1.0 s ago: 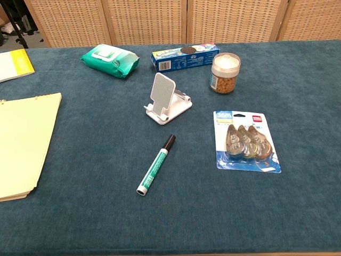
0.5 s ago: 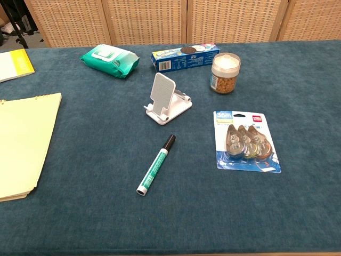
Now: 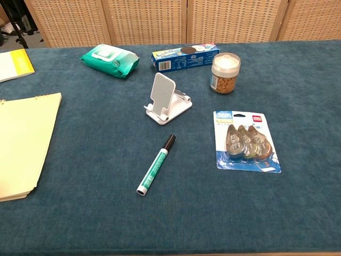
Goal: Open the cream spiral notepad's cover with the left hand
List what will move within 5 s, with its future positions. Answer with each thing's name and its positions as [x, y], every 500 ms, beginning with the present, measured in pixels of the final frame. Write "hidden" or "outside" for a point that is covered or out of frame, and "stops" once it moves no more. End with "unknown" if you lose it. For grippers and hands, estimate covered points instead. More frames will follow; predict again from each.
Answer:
cream spiral notepad: [25, 142] [25, 142] [25, 142] [25, 142] [26, 140] [27, 139] [27, 139] [26, 142] [26, 151] [26, 160] [24, 162]

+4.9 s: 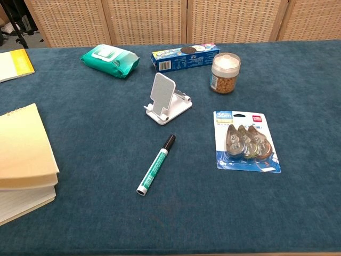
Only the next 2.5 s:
cream spiral notepad: [24, 163] [23, 157] [22, 153] [21, 150] [21, 146] [21, 145]

